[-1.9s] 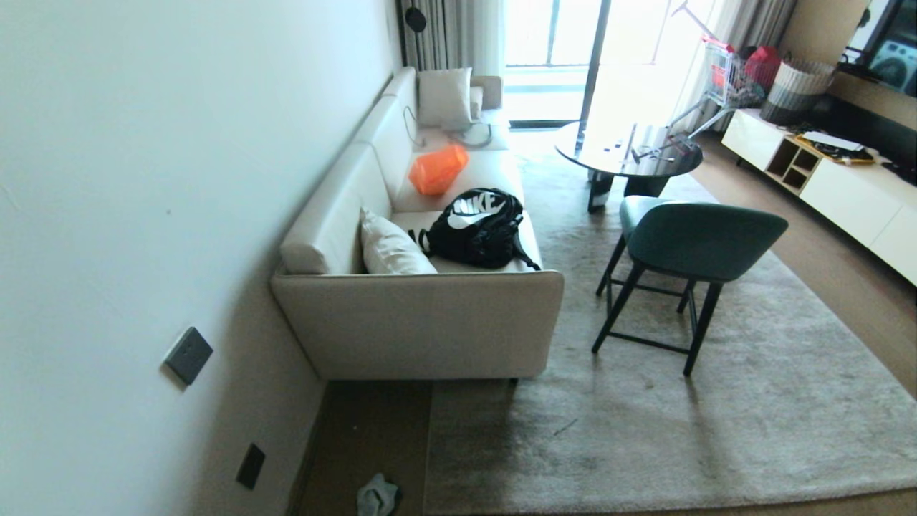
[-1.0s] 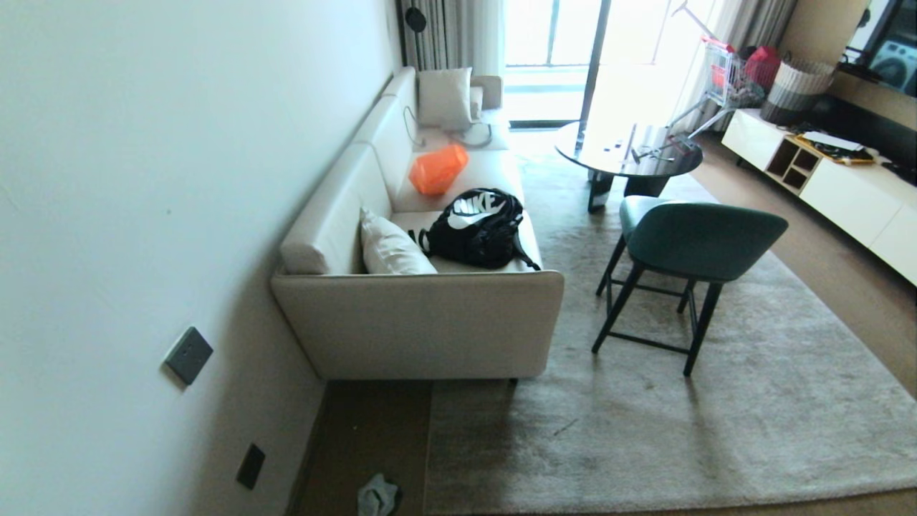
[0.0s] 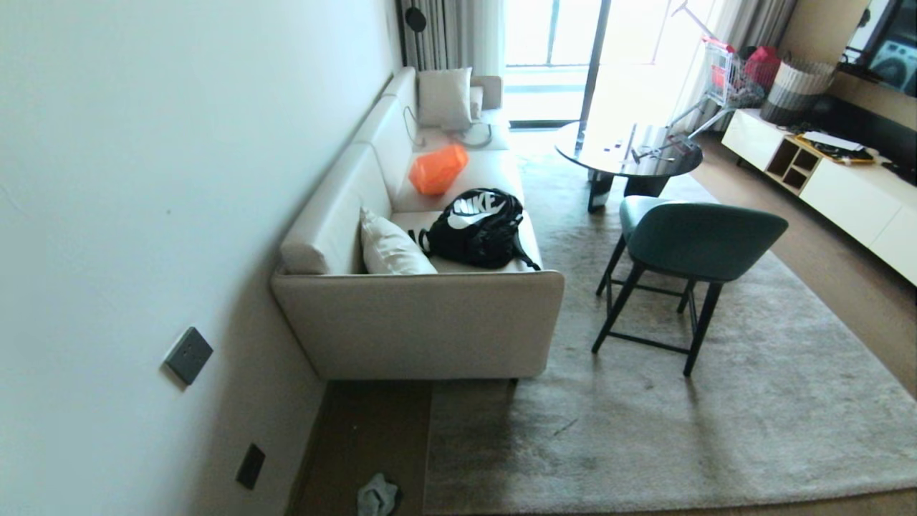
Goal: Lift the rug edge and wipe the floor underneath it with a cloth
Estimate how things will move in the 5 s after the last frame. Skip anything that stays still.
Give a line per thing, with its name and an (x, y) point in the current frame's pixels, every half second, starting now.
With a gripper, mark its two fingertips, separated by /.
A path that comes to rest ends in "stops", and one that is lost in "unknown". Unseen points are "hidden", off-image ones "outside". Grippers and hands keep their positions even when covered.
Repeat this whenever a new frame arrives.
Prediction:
gray cloth: (378, 499) (378, 498) (377, 497) (376, 495) (375, 490) (372, 484) (367, 474) (362, 466) (359, 460) (356, 454) (354, 451)

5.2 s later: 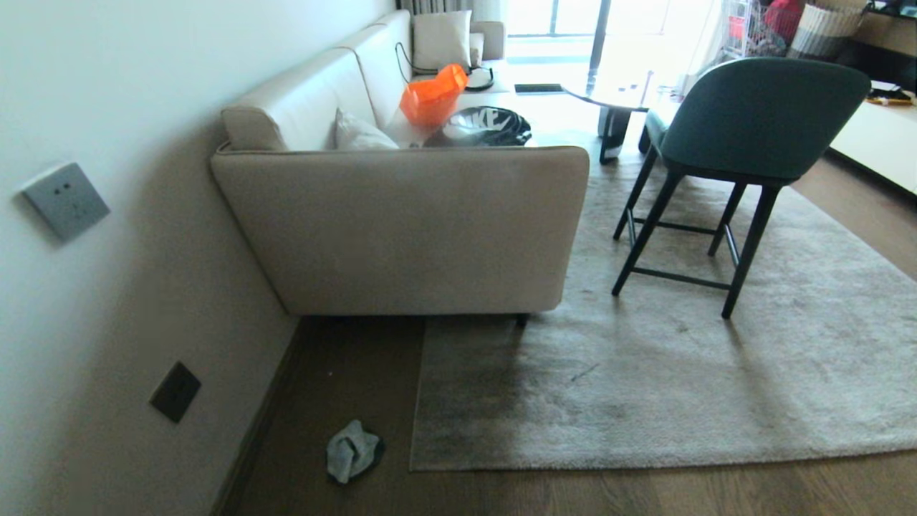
gray cloth: (354, 450) (354, 450) (354, 450) (354, 450) (354, 448) (352, 432) (350, 417) (348, 400) (344, 381) (340, 362) (334, 345)

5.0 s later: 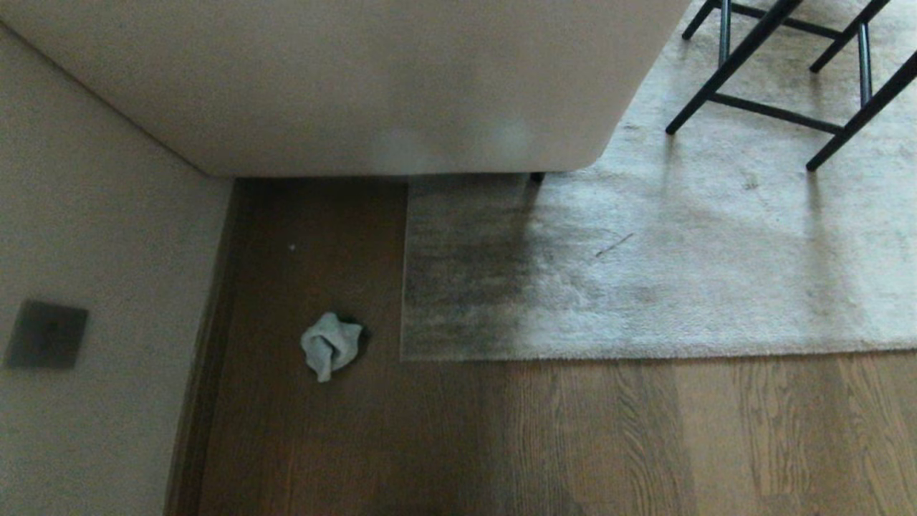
gray cloth: (334, 345) (326, 328) (314, 312) (302, 296) (287, 281) (268, 267) (254, 258) stops

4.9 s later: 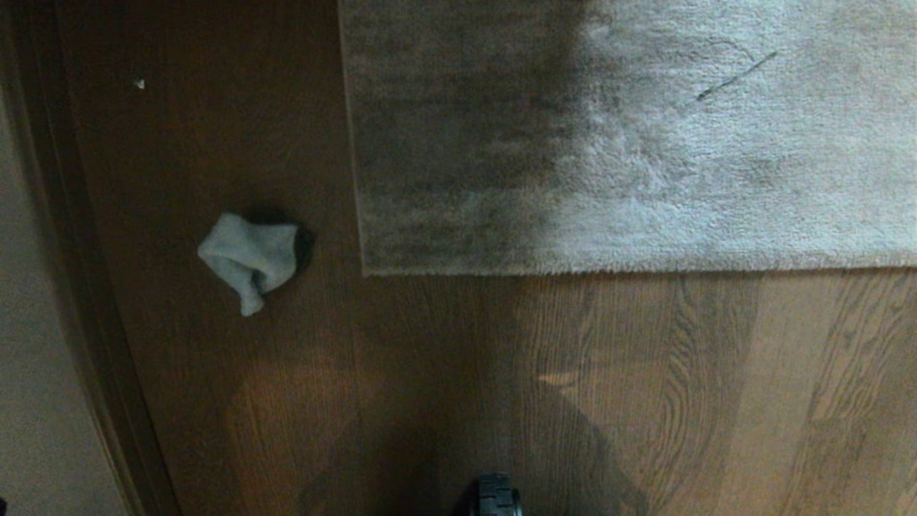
left gripper: outside (17, 384)/(3, 384) (110, 290)/(49, 298) (169, 270)/(113, 268) (190, 263)/(124, 261) (211, 256)/(136, 254) (232, 248)/(149, 246) (249, 235)/(169, 231) (264, 238)/(188, 232) (276, 250)/(204, 244) (279, 256)/(216, 251)

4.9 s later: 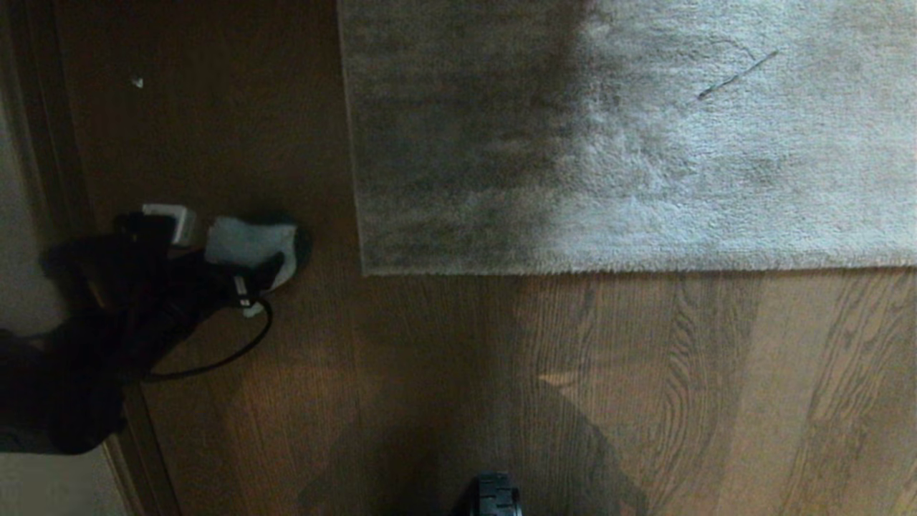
gray cloth: (256, 258) (258, 259) (248, 252) (228, 245) (204, 240) (183, 255) (176, 350) (168, 445) (164, 493) (136, 502) (103, 494)
left gripper: (282, 255)/(211, 249) (272, 257)/(231, 255) (254, 247)/(235, 247) (231, 238)/(219, 238) (208, 234)/(195, 233) (187, 251)/(174, 249) (175, 350)/(162, 349) (163, 449)/(150, 449) outside outside (135, 507)/(122, 505)

